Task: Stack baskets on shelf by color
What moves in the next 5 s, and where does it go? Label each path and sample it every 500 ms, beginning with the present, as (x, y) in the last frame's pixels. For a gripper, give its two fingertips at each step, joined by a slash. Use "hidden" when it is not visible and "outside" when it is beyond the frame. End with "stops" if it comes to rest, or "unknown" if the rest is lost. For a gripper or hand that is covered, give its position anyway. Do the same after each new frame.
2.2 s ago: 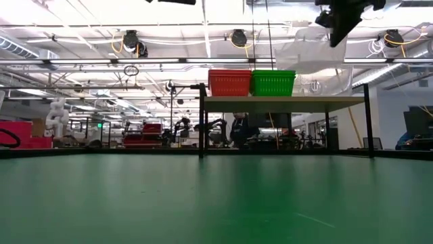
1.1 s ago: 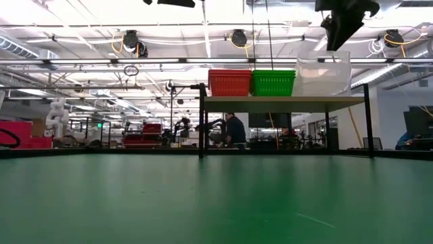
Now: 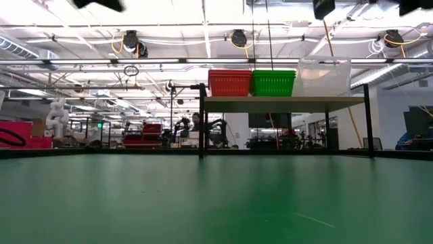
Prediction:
clear plastic bin: hidden hidden hidden hidden hidden hidden hidden hidden (5, 136) (84, 135) (162, 134)
robot's left gripper: (129, 13)/(128, 2) outside outside outside outside outside outside outside outside (163, 79)/(170, 64) (126, 95)/(127, 91)
robot's right gripper: outside (315, 10)/(309, 13) (297, 7)/(291, 10) (276, 5)/(266, 10) (276, 7)/(267, 12) (277, 8)/(267, 13) (277, 9)/(267, 14) (277, 12)/(267, 16) (277, 10)/(267, 14) (277, 16)/(267, 20) (264, 71)/(259, 68)

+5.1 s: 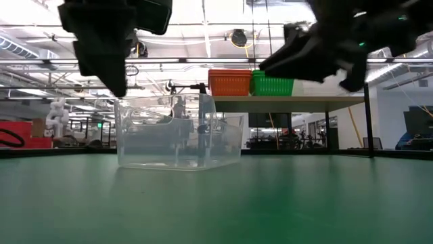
clear plastic bin: (178, 134) (178, 134) (178, 133) (176, 133) (176, 133) (176, 133) (187, 124) (192, 95) (224, 115) (234, 127) (236, 133)
robot's left gripper: (119, 94)/(119, 92) (130, 100)/(130, 99) (115, 103)/(115, 102) (103, 108)/(103, 107) (89, 113)/(89, 113) (99, 109)/(100, 109) (103, 110)/(104, 110) (98, 110)/(99, 110) (99, 110)/(100, 110) (95, 109)/(96, 110) (99, 109)/(99, 109)
robot's right gripper: (260, 79)/(256, 75) (236, 92)/(235, 89) (225, 126)/(226, 122) (264, 99)/(259, 102) (254, 105)/(248, 99) (245, 121)/(240, 117) (245, 140)/(239, 135) (260, 118)/(259, 118) (268, 101)/(265, 103) (325, 83)/(293, 85) (317, 118)/(290, 113)

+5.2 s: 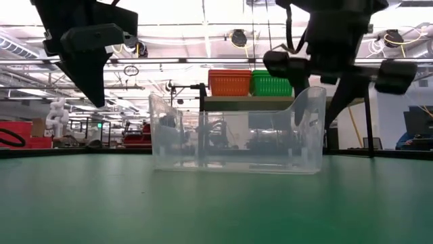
clear plastic bin: (237, 136) (279, 85) hidden hidden (310, 32) (313, 46) (313, 51) (319, 61) (318, 71) stops
robot's left gripper: (100, 108)/(101, 108) (104, 107)/(104, 107) (105, 107)/(105, 107) (108, 105)/(109, 105) (104, 104)/(104, 104) (103, 104)/(104, 104) (103, 104)/(104, 104) (103, 104)/(104, 104) (109, 103)/(110, 103) stops
robot's right gripper: (315, 138)/(294, 132) (339, 87)/(339, 87) outside (315, 25)/(315, 25) (332, 42)/(332, 42) (338, 43)/(338, 43) (334, 48)/(334, 48) (334, 46)/(331, 46) (333, 26)/(330, 27) (325, 57)/(321, 54) (324, 59)/(321, 58)

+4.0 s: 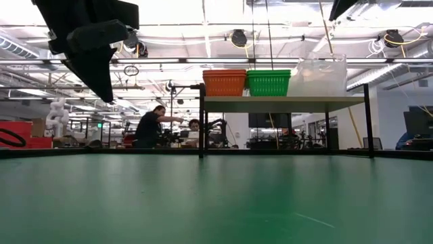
robot's left gripper: (109, 103)/(110, 103) (113, 104)/(114, 104) (111, 103)/(112, 104) (111, 104)/(112, 104) (111, 104)/(112, 104) (111, 104)/(112, 104) (153, 76)/(154, 76) (243, 50)/(243, 50) (158, 43)/(158, 43) (122, 54)/(122, 54) (113, 62)/(113, 62)
robot's right gripper: (333, 26)/(330, 27) (325, 57)/(321, 54) (324, 59)/(321, 58) (321, 62)/(319, 62) (320, 60)/(319, 59) (307, 50)/(307, 49) outside outside (297, 12)/(297, 12) (326, 19)/(326, 19) (335, 33)/(335, 33)

